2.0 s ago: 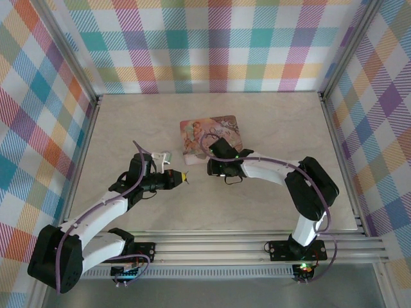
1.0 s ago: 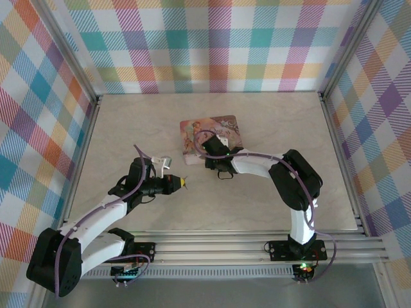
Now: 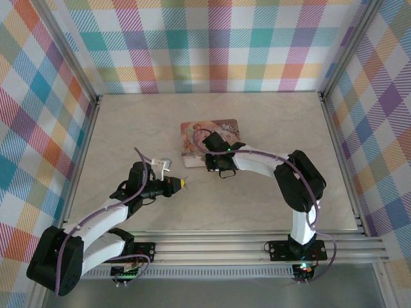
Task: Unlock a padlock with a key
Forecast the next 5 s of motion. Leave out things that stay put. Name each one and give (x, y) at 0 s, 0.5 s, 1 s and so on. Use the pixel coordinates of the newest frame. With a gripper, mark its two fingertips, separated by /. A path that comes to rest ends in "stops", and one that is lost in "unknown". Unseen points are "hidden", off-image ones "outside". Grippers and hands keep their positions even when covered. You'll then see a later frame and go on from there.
small silver keys on ring: (186, 182) (187, 177) (191, 173) (195, 169) (199, 167) (199, 167) (199, 166) (201, 165) (202, 165) (203, 164) (203, 168)
robot's left gripper: (183, 180)/(183, 180) (184, 176)/(184, 176) (189, 172)/(189, 172) (193, 165)/(193, 165) (197, 164)/(197, 164) (198, 164)/(198, 164) (198, 163)/(198, 163) (200, 162)/(200, 162) (200, 163)/(200, 164) stops
robot's right gripper: (211, 163)/(215, 162) (207, 160)/(211, 161) (206, 156)/(209, 157) (205, 154)/(208, 156) (204, 153)/(207, 155) (203, 154)/(206, 155) (203, 153)/(206, 155) (204, 152)/(207, 154) (205, 155)/(207, 156) (205, 156)/(208, 157) (206, 159)/(209, 160)

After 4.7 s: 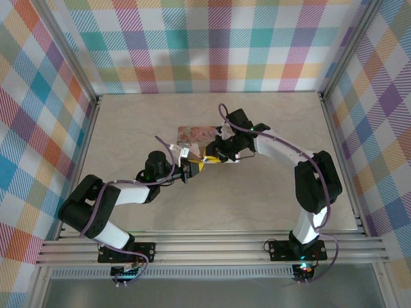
small blue padlock: (205, 160) (203, 166) (202, 170) (202, 171) (202, 171) (202, 171) (202, 171) (201, 171) (201, 172) stops
small silver keys on ring: (204, 164) (203, 170) (202, 177) stops
robot's left gripper: (202, 162)/(202, 162) (202, 168)/(202, 168) (201, 176)/(201, 176) (200, 177)/(200, 177) (200, 177)/(200, 177) (200, 177)/(200, 177) (201, 177)/(201, 177) (201, 176)/(201, 176) (199, 176)/(199, 176) (201, 180)/(201, 180) (196, 173)/(206, 179)
robot's right gripper: (205, 156)/(208, 157) (205, 161)/(207, 162) (202, 166)/(207, 168) (202, 165)/(212, 170) (200, 164)/(210, 169) (197, 162)/(206, 167) (199, 164)/(205, 167) (202, 165)/(205, 166) (200, 166)/(203, 167) (202, 169)/(205, 170) (203, 169)/(206, 170)

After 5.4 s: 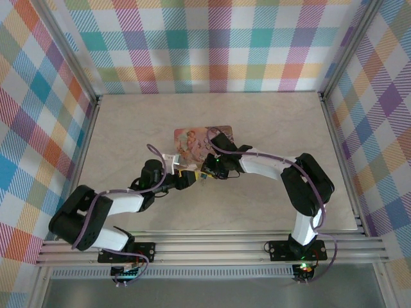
robot's left gripper: (191, 171)/(198, 173) (197, 176)/(202, 176) (200, 180)/(203, 180) (202, 181)/(204, 181) (203, 179)/(203, 179) (202, 179)/(202, 179) (202, 179)/(202, 179) (202, 178)/(202, 178) (202, 178)/(202, 178) (202, 178)/(202, 179) (202, 182)/(202, 183)

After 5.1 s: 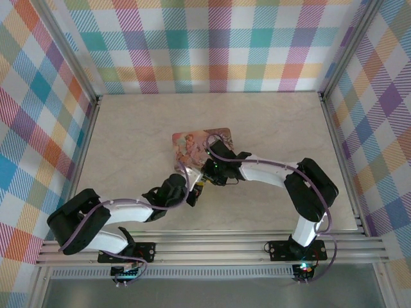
robot's left gripper: (203, 184)/(203, 184) (202, 185)/(202, 185) (196, 182)/(196, 182) (199, 183)/(199, 183) (200, 182)/(200, 182) (199, 181)/(199, 181) (200, 181)/(200, 181) (200, 181)/(200, 181) (198, 180)/(198, 180) (196, 179)/(201, 180) (192, 179)/(197, 180)

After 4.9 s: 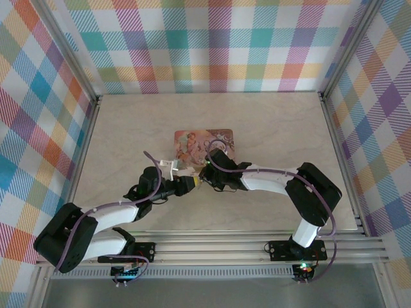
small blue padlock: (202, 180) (202, 180) (202, 180) (202, 180) (203, 180) (204, 179) hidden hidden hidden hidden (211, 186)
small silver keys on ring: (200, 184) (200, 185) (201, 184) (202, 184) (203, 183) (204, 182) hidden hidden hidden hidden (209, 190)
robot's left gripper: (191, 177)/(196, 178) (195, 186)/(199, 186) (198, 183)/(201, 183) (199, 182)/(202, 182) (202, 182)/(202, 182) (204, 180)/(204, 180) (208, 185)/(208, 185) (212, 188)/(212, 188) stops
robot's right gripper: (203, 174)/(206, 176) (203, 175)/(206, 176) (204, 174)/(206, 176) (204, 174)/(206, 176) (204, 175)/(206, 177) (205, 174)/(207, 176) (208, 177)/(211, 179) (212, 181)/(217, 183) (214, 184)/(225, 190) (211, 183)/(219, 188) (210, 183)/(216, 188)

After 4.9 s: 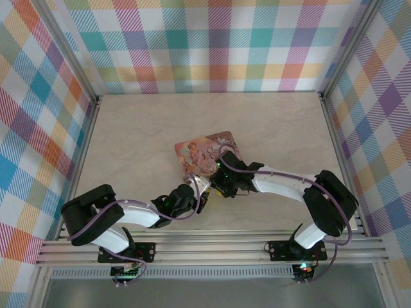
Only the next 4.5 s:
pink illustrated tin box: (208, 160) (207, 160) (207, 159) (207, 158) (201, 152) (197, 146) (196, 143) stops
small blue padlock: (211, 186) hidden hidden hidden (204, 174) (197, 166) (195, 163) (209, 163) (226, 163) (243, 163)
small silver keys on ring: (209, 190) hidden hidden hidden (202, 180) (196, 171) (195, 168) (208, 168) (225, 169) (241, 169)
robot's left gripper: (209, 189)/(209, 189) (211, 189)/(211, 189) (209, 189)/(210, 190) (197, 182)/(206, 188) (180, 180)/(192, 186) (174, 183)/(186, 187) (170, 183)/(183, 187) (168, 184)/(181, 189) (172, 176)/(186, 180) (182, 168)/(196, 171)
robot's right gripper: (210, 184)/(217, 188) (211, 183)/(216, 187) (212, 185)/(213, 186) (216, 182)/(217, 183) (210, 173)/(210, 173) (202, 163)/(203, 163) (201, 158)/(202, 159) (212, 162)/(212, 162) (214, 157)/(215, 157) (243, 160)/(244, 160)

